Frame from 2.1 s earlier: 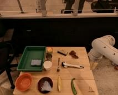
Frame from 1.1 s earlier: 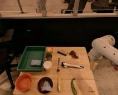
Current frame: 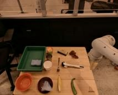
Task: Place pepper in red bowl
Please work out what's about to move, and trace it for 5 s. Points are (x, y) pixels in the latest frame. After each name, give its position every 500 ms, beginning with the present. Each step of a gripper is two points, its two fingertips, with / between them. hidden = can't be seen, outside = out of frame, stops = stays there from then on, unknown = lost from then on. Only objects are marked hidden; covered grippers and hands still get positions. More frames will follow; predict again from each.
robot's right gripper: (91, 69)/(88, 56) (91, 69)/(88, 56) (91, 70)/(84, 57) (91, 72)/(78, 63) (91, 73)/(77, 64) (83, 74)/(69, 67) (82, 76)/(68, 72) (81, 80)/(68, 77) (82, 83)/(68, 80) (80, 84)/(67, 81) (78, 85)/(65, 83)

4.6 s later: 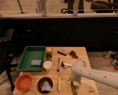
green pepper: (73, 86) (73, 86) (73, 87) (71, 86) (72, 85) (69, 82) (66, 80) (65, 80) (58, 75) (50, 74) (45, 75)
robot's right gripper: (80, 84)/(66, 81) (77, 86)/(64, 84) (76, 86)/(64, 85) (72, 86)/(69, 86) (72, 83)/(71, 83) (68, 80)/(67, 80) (66, 78)/(65, 78) (65, 78)/(65, 78) (57, 74)/(56, 74) (49, 73)/(49, 73) (43, 75)/(42, 75)

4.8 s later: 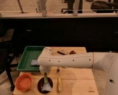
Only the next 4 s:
green pepper: (46, 75) (43, 74) (40, 74) (34, 74) (29, 77) (25, 79) (23, 79) stops
robot's right gripper: (45, 74)/(44, 74) (43, 75)/(42, 75) (42, 74)/(41, 74) (34, 73)/(33, 73) (28, 76)/(27, 76) (24, 78)/(23, 78) (23, 77)/(21, 77) (27, 77)/(17, 77) (29, 77)/(14, 77)

